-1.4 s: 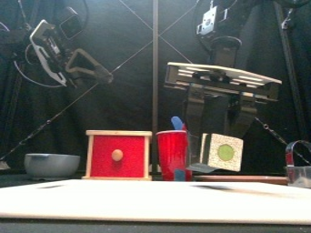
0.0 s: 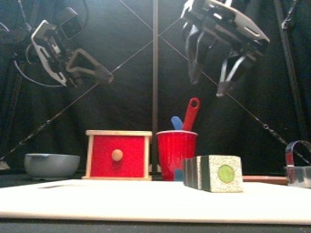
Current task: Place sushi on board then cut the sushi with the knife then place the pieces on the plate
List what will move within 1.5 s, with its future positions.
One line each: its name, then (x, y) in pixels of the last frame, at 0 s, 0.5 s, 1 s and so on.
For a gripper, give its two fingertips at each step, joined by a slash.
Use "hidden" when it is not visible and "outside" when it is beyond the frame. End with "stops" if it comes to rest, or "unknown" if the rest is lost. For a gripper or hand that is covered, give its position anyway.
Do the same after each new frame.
right gripper: (194, 84)/(220, 95) (200, 66)/(209, 71) (197, 81)/(199, 84) (189, 97)/(189, 100)

